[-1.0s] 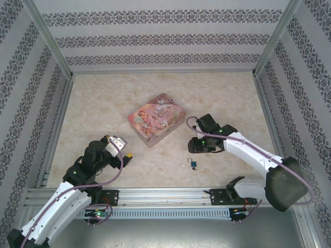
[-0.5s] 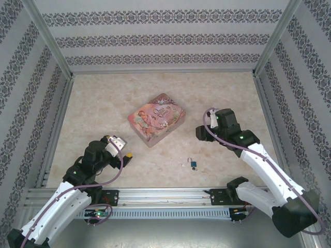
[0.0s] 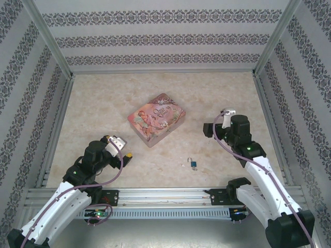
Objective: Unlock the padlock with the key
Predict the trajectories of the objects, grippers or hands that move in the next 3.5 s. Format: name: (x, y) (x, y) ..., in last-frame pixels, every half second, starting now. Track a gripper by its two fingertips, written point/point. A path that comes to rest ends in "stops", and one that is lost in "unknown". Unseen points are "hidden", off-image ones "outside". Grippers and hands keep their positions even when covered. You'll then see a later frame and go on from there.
robot's left gripper: (115, 140)/(129, 153) (115, 140)/(129, 153) (113, 139)/(128, 152) (104, 133)/(123, 140) (93, 131)/(113, 133) (91, 130)/(110, 130) (96, 122)/(114, 122) (96, 113)/(113, 112)
robot's right gripper: (206, 124)/(223, 124) (210, 121)/(228, 120) (211, 118)/(229, 117) (212, 115)/(230, 114) (214, 113)/(231, 113) stops

